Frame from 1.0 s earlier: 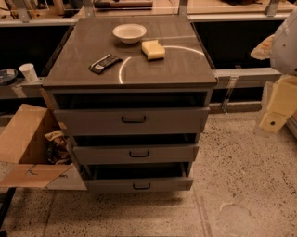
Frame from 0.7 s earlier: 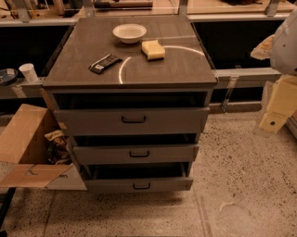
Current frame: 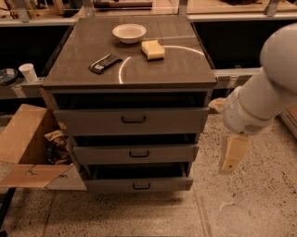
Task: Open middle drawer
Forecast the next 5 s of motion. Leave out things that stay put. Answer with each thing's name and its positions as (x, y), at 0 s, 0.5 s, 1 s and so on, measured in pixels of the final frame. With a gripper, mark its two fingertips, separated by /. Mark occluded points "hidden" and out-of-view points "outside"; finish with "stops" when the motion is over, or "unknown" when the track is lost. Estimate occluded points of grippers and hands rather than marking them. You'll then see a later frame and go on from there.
robot gripper: (209, 105)/(224, 173) (185, 128)/(202, 189) (173, 131)/(188, 190) (169, 137)/(182, 191) (167, 147)/(176, 194) (167, 146)/(175, 191) (167, 144)/(174, 188) (166, 143)/(173, 184) (166, 141)/(171, 181) (165, 142)/(168, 175) (164, 146)/(165, 164)

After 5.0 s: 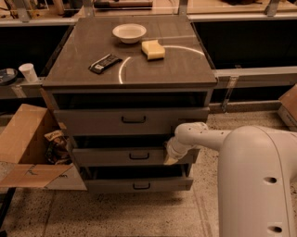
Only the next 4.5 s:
grey drawer with black handle: (136, 151) (136, 155) (136, 156) (136, 156) (136, 156) (136, 157) (136, 162) (136, 168) stops
robot gripper: (164, 146)/(165, 164) (164, 151)/(165, 166) (164, 145)/(167, 172) (163, 142)/(170, 182) (161, 150)/(172, 191) (161, 154)/(171, 191) (164, 164)/(171, 191) (168, 176)/(172, 192) (168, 179)/(171, 191) (168, 179)/(171, 191)

